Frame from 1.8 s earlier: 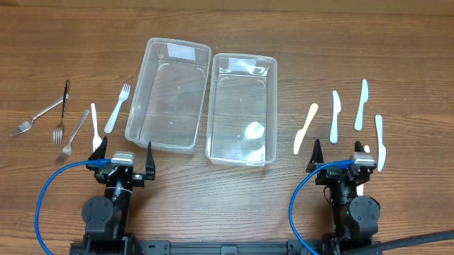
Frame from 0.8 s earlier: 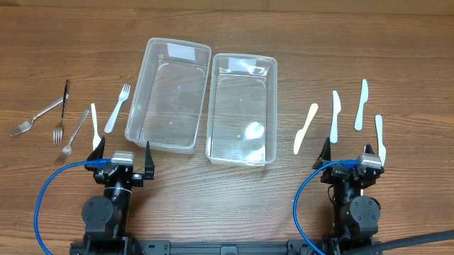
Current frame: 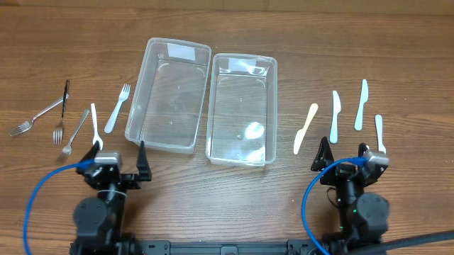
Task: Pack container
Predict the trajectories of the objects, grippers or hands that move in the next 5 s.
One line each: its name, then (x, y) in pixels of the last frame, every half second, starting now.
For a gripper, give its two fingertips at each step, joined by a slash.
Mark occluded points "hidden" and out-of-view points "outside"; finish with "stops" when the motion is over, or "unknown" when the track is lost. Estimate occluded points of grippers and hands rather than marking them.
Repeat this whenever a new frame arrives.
clear plastic container: (169, 95) (169, 95) (169, 95) (169, 95) (169, 95) (169, 95) (171, 98) (173, 100) (174, 102) stops
robot's left gripper: (99, 142)/(140, 142) (83, 138)/(129, 136) (119, 120)/(136, 119) (151, 113)/(168, 115) (163, 126)/(164, 127) (180, 139)/(180, 139) (184, 145)/(185, 146) (190, 151)/(191, 151) (196, 151)/(197, 151) (201, 140)/(203, 140) (207, 118)/(209, 118)
robot's right gripper: (324, 139)/(360, 145) (311, 123)/(346, 129) (310, 148)/(311, 148) (297, 154)/(299, 154) (288, 153)/(290, 153) (288, 151)/(289, 151) (274, 156)/(276, 156) (270, 148)/(272, 148) (282, 139)/(285, 139) (310, 121)/(313, 122) (322, 94)/(341, 101)

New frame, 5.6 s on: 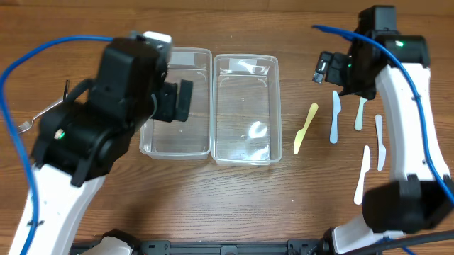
yellow plastic knife: (305, 129) (305, 129) (305, 129) (305, 129) (305, 129) (306, 130) (307, 130) (308, 128) (287, 112) (261, 120) (240, 130)
robot's left gripper: (137, 77)/(185, 87) (122, 82)/(172, 89) stops
robot's right gripper: (315, 77)/(350, 89) (305, 97)/(336, 109) (300, 99)/(330, 112) (297, 104)/(325, 116) (299, 107)/(324, 118) (308, 113)/(319, 118) (311, 115)/(316, 117) (311, 119)/(316, 120) (297, 69)/(303, 69) (245, 102)/(250, 101) (238, 105)/(256, 102)

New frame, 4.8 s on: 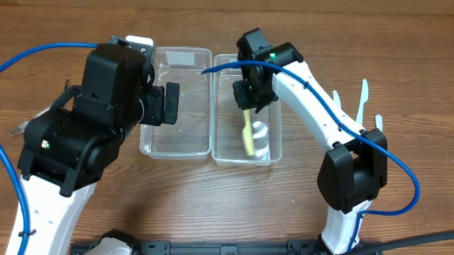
yellow plastic knife: (248, 129) (228, 132) stops
light blue plastic knife: (335, 117) (335, 117) (335, 117) (335, 117) (335, 117) (335, 117) (337, 117) (326, 110) (290, 89) (260, 81) (243, 111)
robot's left gripper: (122, 82)/(172, 89) (122, 82)/(172, 89) (122, 82)/(172, 89) (122, 82)/(172, 89) (122, 82)/(172, 89) (122, 82)/(172, 89) (122, 82)/(172, 89) (118, 81)/(168, 88) (29, 91)/(79, 73) (19, 92)/(68, 73) (25, 90)/(74, 72)
robot's right gripper: (241, 105)/(250, 103) (272, 64)/(301, 64) (338, 90)/(365, 99) (325, 112)/(351, 121) (322, 123)/(346, 131) (326, 126)/(345, 132) (334, 130)/(340, 132) (332, 132)/(335, 133) (317, 93)/(320, 93) (256, 96)/(259, 96) (249, 119)/(265, 117)

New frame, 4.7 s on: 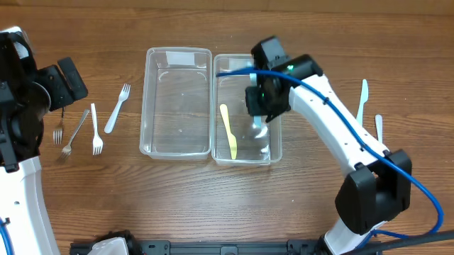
light blue plastic knife: (255, 98) (235, 119) stops
robot's left gripper: (24, 91)/(73, 73) (25, 90)/(74, 72) (29, 89)/(78, 73) (32, 91)/(81, 75) (33, 92)/(81, 76) (35, 92)/(83, 76) (36, 92)/(84, 77) stops
robot's right gripper: (255, 113)/(258, 112) (248, 95)/(269, 93) (387, 59)/(425, 78) (394, 103)/(427, 121) (381, 116)/(411, 131) (375, 123)/(404, 137) (363, 121)/(393, 131) (364, 123)/(392, 132) (371, 125)/(387, 130) (373, 125)/(385, 129) (376, 126)/(382, 128)

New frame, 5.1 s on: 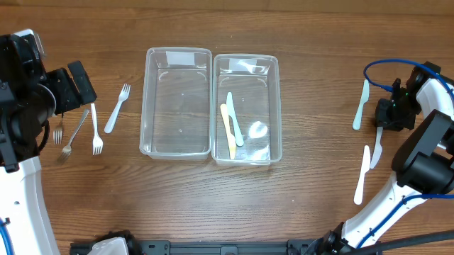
grey-blue plastic knife: (378, 142) (385, 126) (341, 114) (268, 107) (248, 129) (244, 129) stops
robot's right gripper: (377, 126)/(381, 127) (380, 121)/(384, 123) (355, 51)/(361, 52) (263, 79)/(268, 79) (246, 103)/(260, 103) (329, 43)/(365, 58) (367, 84)/(398, 101) (347, 109)/(376, 123) (343, 115)/(372, 124) (342, 117)/(371, 124) (346, 118)/(368, 124)

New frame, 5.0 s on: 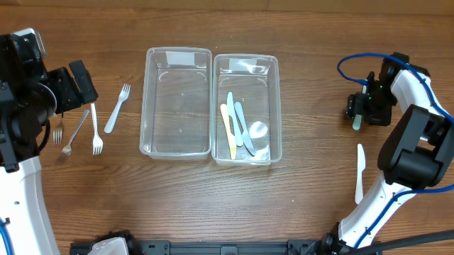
mint green plastic knife: (362, 105) (362, 105) (361, 106) (366, 47) (280, 64) (243, 106) (252, 108) stops
robot's right gripper: (346, 118)/(368, 124) (353, 120)/(363, 123) (355, 122)/(360, 123) (368, 73)/(374, 74) (266, 89)/(272, 88) (238, 119)/(254, 116) (249, 95)/(285, 90) (362, 105)/(404, 123) (337, 158)/(366, 184) (357, 156)/(380, 184) (354, 165)/(376, 193)

